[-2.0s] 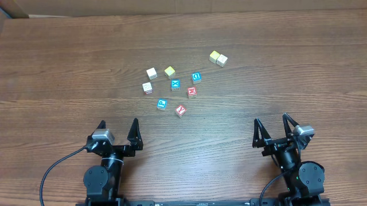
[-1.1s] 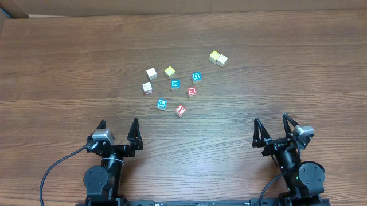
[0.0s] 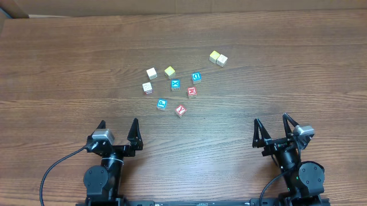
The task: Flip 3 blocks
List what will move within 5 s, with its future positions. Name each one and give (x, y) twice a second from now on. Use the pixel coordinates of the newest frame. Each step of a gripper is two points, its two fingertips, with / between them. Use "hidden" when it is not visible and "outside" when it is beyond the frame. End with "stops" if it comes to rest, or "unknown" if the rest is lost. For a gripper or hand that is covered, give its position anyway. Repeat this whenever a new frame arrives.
robot's left gripper: (106, 122)/(134, 120) (106, 122)/(134, 120) (106, 122)/(134, 120) (107, 122)/(134, 120) (106, 122)/(134, 120) (118, 120)/(145, 124) (126, 118)/(151, 120) (132, 111)/(156, 107) (141, 121)/(163, 116) (148, 89)/(175, 96) (151, 96)/(157, 97)
robot's right gripper: (257, 119)/(283, 115) (257, 119)/(283, 115) (258, 120)/(286, 118) (259, 101)/(288, 106) (245, 108)/(273, 116) (244, 110)/(272, 118) (245, 105)/(268, 111) (249, 106)/(271, 113) (246, 107)/(275, 114) (243, 110)/(268, 116) (246, 130)/(263, 138)

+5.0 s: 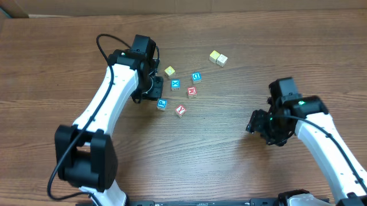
blue letter P block: (162, 104) (162, 104) (162, 105) hidden hidden hidden hidden hidden (169, 149) stops
robot's left gripper: (151, 96)/(157, 97) (154, 102)/(168, 103) (155, 104)/(167, 105) (159, 106)/(161, 107) (149, 102)/(152, 102) (168, 146)/(170, 146) (168, 151)/(170, 151) (165, 150)/(175, 149) (160, 137)/(179, 137) (165, 115)/(179, 115) (171, 112)/(186, 110)
robot's right gripper: (246, 130)/(263, 138) (230, 133)/(250, 138) (230, 136)/(250, 141) (230, 136)/(250, 141) (229, 134)/(249, 138) stops

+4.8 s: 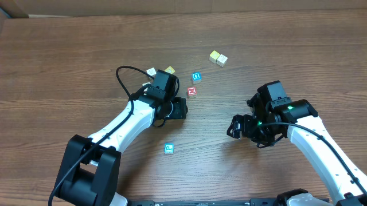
robot's left gripper: (170, 111)/(186, 110) (173, 114)/(187, 112) (181, 110)/(185, 109) (178, 116)/(183, 115) (171, 117)/(181, 120) (172, 118)/(178, 120) (162, 130)/(175, 127) (168, 123)/(171, 121) (158, 122)/(159, 122) (153, 134)/(155, 134) (160, 150)/(161, 150)

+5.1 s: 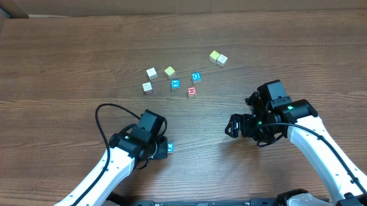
robot's left gripper: (159, 149)/(160, 149) (157, 148)/(159, 148) (160, 143)/(162, 143) (155, 144)/(167, 143) (152, 133)/(166, 132) (142, 117)/(158, 115) (142, 120)/(159, 119) (143, 121)/(159, 120) (143, 123)/(160, 121) (144, 123)/(160, 122) (144, 125)/(159, 124)
robot's right gripper: (226, 133)/(251, 136) (226, 133)/(251, 136) (227, 134)/(251, 137) (227, 135)/(251, 138) (226, 132)/(250, 135) (203, 125)/(226, 122) (187, 99)/(210, 94) (177, 100)/(196, 94) (182, 92)/(200, 91) (190, 93)/(193, 93) (198, 92)/(203, 92)

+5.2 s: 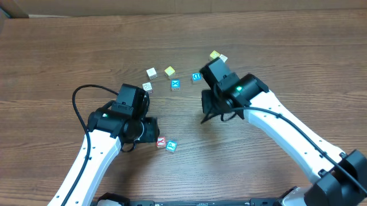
robot's left gripper: (142, 134)/(157, 133) (147, 144)/(161, 143) (132, 141)/(146, 136) (133, 142)/(147, 138) (132, 143)/(148, 139) (132, 143)/(148, 139) (132, 143)/(148, 139) (132, 143)/(148, 140) (132, 143)/(148, 140) (140, 138)/(140, 138) (148, 131)/(148, 131)
robot's right gripper: (209, 104)/(215, 104) (200, 148)/(206, 147) (187, 153)/(192, 153) (184, 152)/(189, 153) (183, 150)/(189, 151) (183, 151)/(188, 151) (181, 150)/(189, 150) (180, 150)/(189, 150) (180, 148)/(190, 148) (194, 127)/(198, 127) (209, 143)/(209, 143)

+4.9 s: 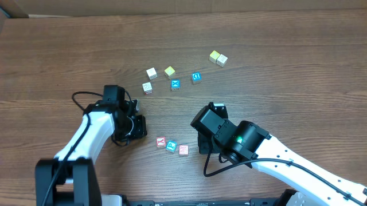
robot's left gripper: (146, 133)/(146, 133) (164, 128)/(164, 128) (165, 132)/(166, 132) (166, 135)/(166, 135) (169, 137)/(169, 137) (162, 123)/(163, 123) (150, 140)/(150, 140) stops
robot's right gripper: (209, 140)/(209, 140) (209, 148)/(209, 148) (209, 149)/(209, 149) (208, 149)/(209, 149) (208, 149)/(209, 149) (205, 148)/(208, 148) (206, 149)/(206, 149) (201, 156)/(201, 156) (194, 160)/(194, 160) (190, 157)/(190, 157) (188, 156)/(188, 156)

